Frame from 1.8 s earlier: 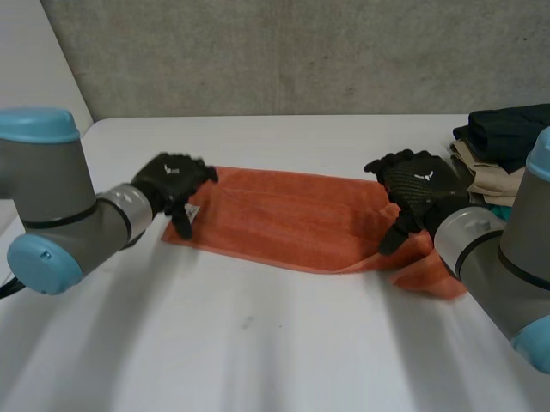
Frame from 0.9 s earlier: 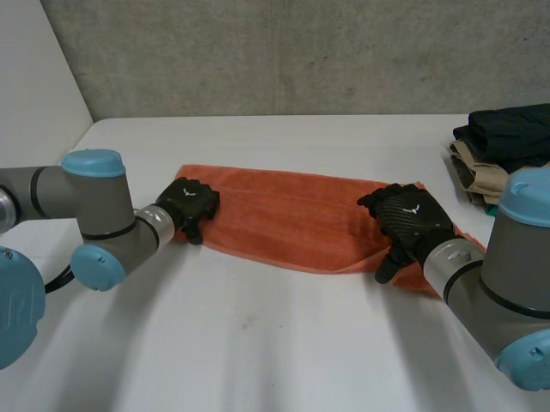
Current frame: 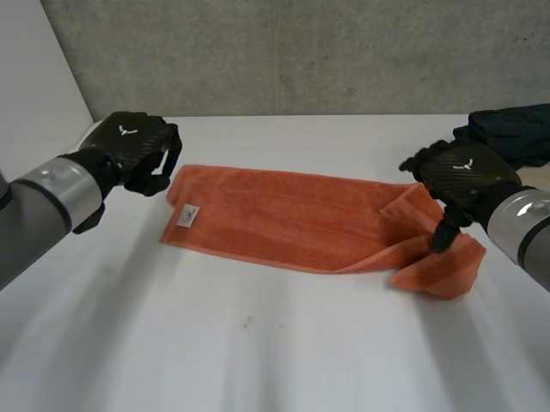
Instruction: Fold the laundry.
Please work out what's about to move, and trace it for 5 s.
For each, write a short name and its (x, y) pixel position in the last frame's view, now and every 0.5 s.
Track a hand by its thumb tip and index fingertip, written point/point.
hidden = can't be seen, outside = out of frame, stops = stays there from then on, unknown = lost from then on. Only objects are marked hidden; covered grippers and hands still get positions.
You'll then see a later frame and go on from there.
orange towel: (315, 225) (313, 226) (306, 209) (302, 146) (290, 215) (279, 212) (267, 209) (258, 206) (254, 206) (261, 215) (259, 212)
left black-gloved robot hand: (162, 183)/(166, 174) (183, 252)/(211, 199) (216, 254)/(243, 185) (252, 287)/(268, 225) (153, 173)/(160, 150) (157, 205)/(164, 183) (162, 238)/(168, 217) (152, 244)/(156, 225) (138, 235)/(140, 219) (147, 233)/(152, 217) (146, 213)/(152, 201)
right black-gloved robot hand: (437, 247)/(401, 167) (426, 280)/(410, 259) (399, 124)/(391, 105) outside (453, 173)/(439, 153) (432, 191)/(422, 174) (411, 208)/(404, 195) (411, 214)/(405, 201) (420, 225)/(411, 204) (407, 275)/(386, 230) (385, 274)/(366, 230)

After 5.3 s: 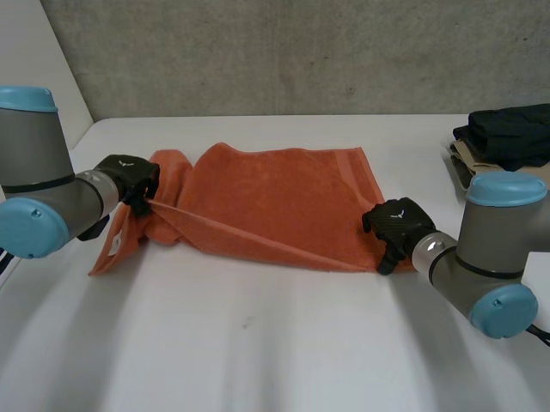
orange towel: (258, 209) (253, 203) (257, 207) (254, 205) (273, 207) (292, 209) (281, 207) (270, 205) (261, 201) (256, 195) (259, 108)
left black-gloved robot hand: (144, 209)/(150, 197) (140, 213)/(145, 199) (144, 202)/(149, 187) (139, 203)/(144, 189) (142, 179)/(149, 164) (144, 155)/(153, 140) (135, 195)/(141, 176) (126, 235)/(130, 213) (101, 238)/(103, 217) (52, 185)/(53, 174) outside
right black-gloved robot hand: (383, 270)/(367, 229) (388, 237)/(372, 199) (388, 280)/(367, 235) (385, 255)/(372, 226) (408, 213)/(394, 192) (431, 171)/(417, 159) (428, 198)/(415, 185) (424, 225)/(414, 211) (443, 225)/(433, 212) (495, 186)/(483, 177) outside

